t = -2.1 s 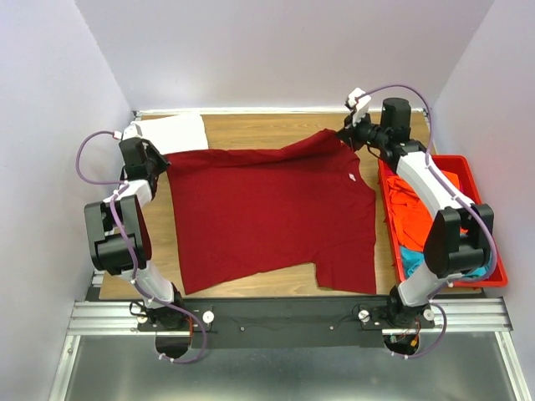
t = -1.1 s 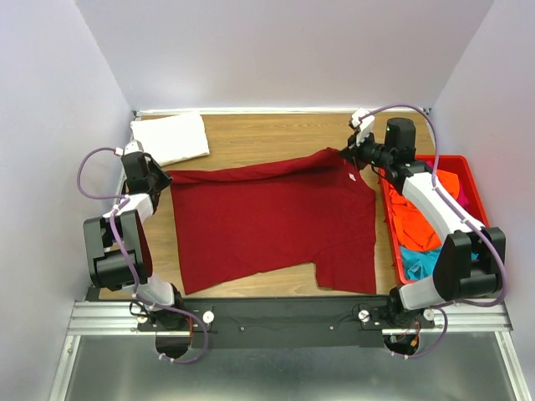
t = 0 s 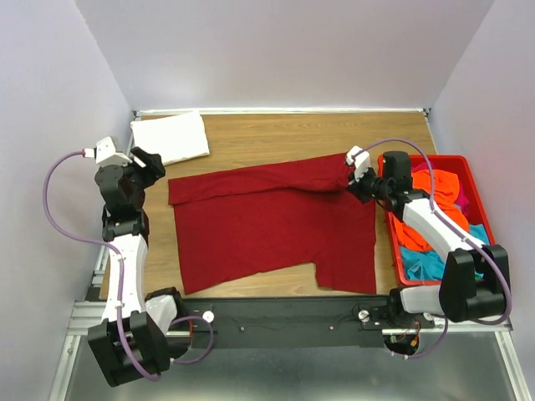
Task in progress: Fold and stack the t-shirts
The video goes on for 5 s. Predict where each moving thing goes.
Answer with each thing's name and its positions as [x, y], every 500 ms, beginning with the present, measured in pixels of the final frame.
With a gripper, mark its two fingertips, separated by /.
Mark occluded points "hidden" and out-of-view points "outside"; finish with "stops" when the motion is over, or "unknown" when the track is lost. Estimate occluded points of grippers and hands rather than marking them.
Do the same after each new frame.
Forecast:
robot's left gripper: [138, 164]/[157, 154] [141, 168]/[162, 162] [146, 166]/[167, 162] [148, 166]/[169, 161] [148, 165]/[169, 161] [148, 165]/[169, 161] [148, 165]/[169, 161] [152, 166]/[173, 162] stops
robot's right gripper: [347, 188]/[347, 187] [348, 215]/[354, 202] [315, 186]/[322, 180] [306, 189]/[312, 185] [308, 188]/[308, 188] [288, 226]/[290, 220] [341, 159]/[348, 156] [341, 164]/[349, 162] stops

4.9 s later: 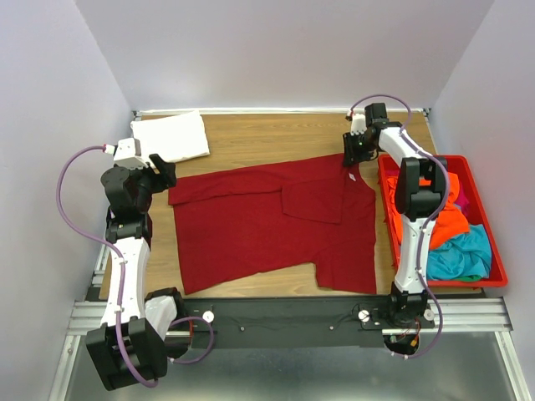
dark red t-shirt: [275, 221] [276, 219] [286, 209] [289, 207] [289, 207] [287, 205] stops
robot's left gripper: [153, 166]/[173, 163] [153, 166]/[173, 163] [153, 167]/[173, 164] [185, 189]/[197, 184] [201, 214]/[207, 211] [197, 209]/[197, 209] [187, 209]/[187, 209] [186, 194]/[191, 191] [170, 149]/[193, 149] [202, 163]/[228, 177] [202, 165]/[227, 185]
robot's right gripper: [343, 165]/[350, 164] [346, 156]/[346, 156] [348, 142]/[348, 142] [349, 142]/[349, 142] [349, 141]/[349, 141] [349, 140]/[349, 140] [350, 138]/[350, 138] [349, 134]/[357, 133] [344, 158]/[352, 147] [344, 224]/[348, 210] [345, 226]/[350, 211]

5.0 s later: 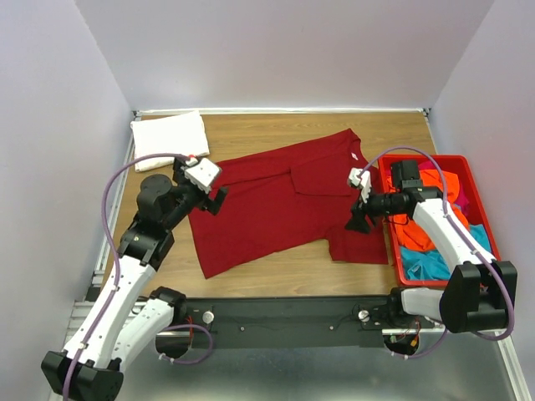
dark red t-shirt: [286, 202] [286, 202] [286, 202] [286, 202] [286, 202] [286, 202] [286, 202] [285, 202] [281, 202] [275, 202] [274, 202]
robot's left gripper: [202, 165]/[227, 185] [212, 190]/[229, 215] [221, 211]/[231, 235] [241, 220]/[249, 245] [240, 204]/[255, 228] [223, 180]/[249, 192] [240, 223]/[248, 223] [237, 238]/[243, 236] [221, 230]/[224, 228] [196, 219]/[200, 216] [191, 236]/[201, 225]
robot's right gripper: [345, 226]/[350, 211] [345, 226]/[351, 211] [345, 226]/[351, 211] [345, 225]/[351, 210] [346, 225]/[353, 210] [351, 218]/[360, 205] [352, 217]/[361, 204] [352, 217]/[361, 204] [351, 217]/[361, 204] [350, 218]/[359, 204] [327, 242]/[330, 223]

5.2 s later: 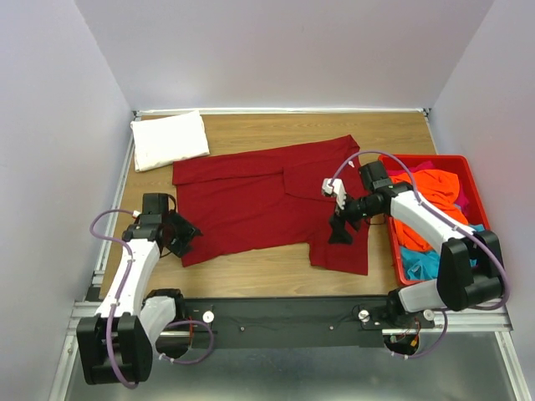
robot's left gripper: [192, 246]/[201, 234] [197, 254]/[205, 243] [200, 262]/[207, 252] [202, 258]/[207, 251] [204, 256]/[208, 250] [205, 260]/[211, 251] [211, 252]/[211, 252] [210, 240]/[210, 240] [211, 227]/[213, 224] [208, 198]/[223, 187] [186, 174]/[201, 167]
robot's right gripper: [329, 241]/[334, 219] [332, 233]/[341, 211] [332, 232]/[342, 210] [335, 229]/[346, 208] [340, 226]/[352, 205] [341, 224]/[353, 204] [345, 221]/[358, 201] [345, 221]/[359, 202] [343, 225]/[356, 205] [342, 227]/[352, 206] [340, 173]/[358, 161]

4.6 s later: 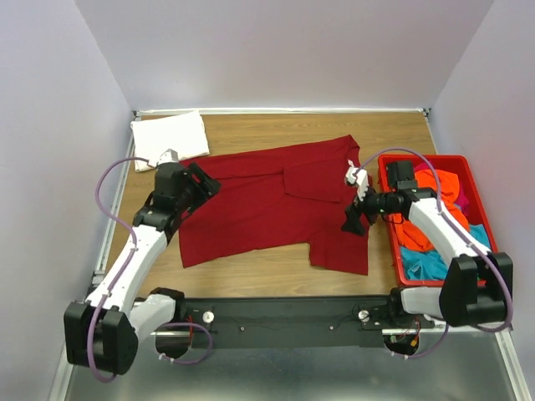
dark red t-shirt: [274, 202] [274, 202] [274, 202] [281, 196] [287, 191] stops
robot's left gripper: [204, 194]/[219, 183] [184, 176]/[199, 169] [174, 185]/[186, 178] [167, 178]/[180, 172] [168, 174]/[179, 169] [170, 164]/[188, 160] [173, 134]/[198, 138] [169, 150]/[198, 163] [185, 182]/[204, 205] [203, 198]/[215, 224] [223, 225]/[225, 251]
robot's right gripper: [342, 228]/[352, 207] [338, 161]/[357, 152] [342, 147]/[358, 145] [348, 134]/[348, 134] [341, 136]/[361, 134] [347, 149]/[367, 137] [343, 207]/[357, 190] [344, 207]/[358, 188] stops

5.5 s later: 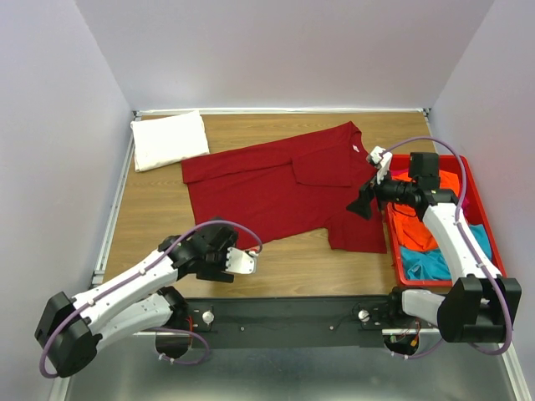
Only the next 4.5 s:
dark red t-shirt: [287, 191] [287, 191] [287, 191] [287, 191] [287, 191] [284, 193] [275, 199] stops
robot's left gripper: [217, 240]/[213, 267] [216, 246]/[210, 270] [215, 250]/[213, 260] [216, 250]/[213, 263] [215, 256]/[215, 256] [209, 253]/[209, 253] [192, 256]/[192, 256] [192, 252]/[192, 252] stops
robot's right gripper: [347, 206]/[361, 188] [347, 206]/[361, 188] [348, 205]/[362, 187] [348, 205]/[363, 186] [349, 204]/[364, 185] [350, 207]/[364, 187] [361, 243]/[361, 217] [376, 268]/[369, 252] [370, 271]/[364, 261] [366, 260]/[366, 260]

